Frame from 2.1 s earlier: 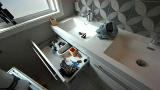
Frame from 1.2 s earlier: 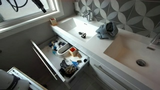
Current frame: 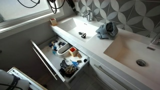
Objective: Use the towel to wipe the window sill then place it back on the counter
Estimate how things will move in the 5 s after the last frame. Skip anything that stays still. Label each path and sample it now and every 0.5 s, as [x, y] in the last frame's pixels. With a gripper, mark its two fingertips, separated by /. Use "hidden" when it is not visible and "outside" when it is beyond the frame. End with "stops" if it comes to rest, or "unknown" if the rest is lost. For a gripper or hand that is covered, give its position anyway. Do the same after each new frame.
grey-blue towel: [108, 31] [108, 31] [108, 31] [108, 31] [108, 31] [108, 31] [108, 30] [109, 28] [108, 23] [102, 15] [86, 11]
gripper: [75, 11]/[71, 6] [91, 20]/[88, 14] [102, 28]/[99, 22] [105, 28]/[102, 22] [107, 35]/[104, 29] [109, 35]/[105, 30] [109, 33]/[104, 29] [108, 31]/[106, 29] [108, 26]/[107, 24] [104, 11]/[102, 8] [85, 5]/[83, 3]

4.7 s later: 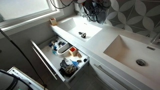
grey-blue towel: [99, 12] [81, 11] [75, 12] [66, 9] [53, 6] [47, 7] [48, 8] [48, 9] [49, 11] [47, 14] [44, 15]
gripper: [99, 7]/[97, 5] [78, 6]/[76, 4] [73, 8]/[70, 6] [67, 4]/[65, 3] outside outside [44, 1]/[42, 1] [46, 1]/[43, 2] [47, 6]/[45, 7] [42, 12]/[40, 12] [42, 12]/[40, 12]

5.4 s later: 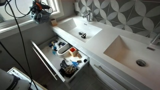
grey-blue towel: [40, 16] [39, 17] [42, 16] [47, 14] [51, 12] [55, 11] [56, 11] [51, 12] [46, 14] [41, 15] [39, 16]
gripper: [37, 15]/[35, 15] [35, 17]/[33, 17] [42, 14]/[40, 15] [46, 13]/[45, 14] [50, 12]/[48, 12] [54, 10]/[52, 11] [55, 10]/[53, 11] [49, 11]/[48, 12] [43, 13]/[41, 14] [40, 14]/[38, 14] [37, 14]/[35, 15]

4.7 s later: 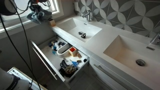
grey-blue towel: [40, 15] [39, 16] [39, 16] [38, 17] [34, 18] [33, 19] [36, 18] [40, 16] [43, 15] [42, 13] [43, 10]
gripper: [38, 14]/[36, 15] [38, 14]/[36, 15] [38, 15]/[36, 15] [37, 16]/[35, 16] [31, 18]/[29, 18] [29, 18]/[27, 19] [36, 16]/[34, 17] [41, 15]/[39, 16] [42, 13]/[40, 14] [41, 9]/[39, 10] [38, 6]/[36, 7]

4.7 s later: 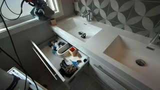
grey-blue towel: [42, 13] [44, 8] [45, 4] [54, 3] [65, 2] [76, 2] [91, 5] [99, 10] [101, 12] [106, 17] [109, 21]
gripper: [40, 8]/[38, 9] [38, 2]/[36, 3] outside outside outside outside outside outside outside [107, 8]/[105, 7] [108, 18]/[106, 18]

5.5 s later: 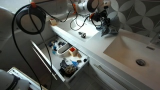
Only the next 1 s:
grey-blue towel: [110, 26] [111, 30] [111, 31]
gripper: [109, 26]/[107, 25] [111, 28]/[108, 27] [110, 14]/[103, 14]

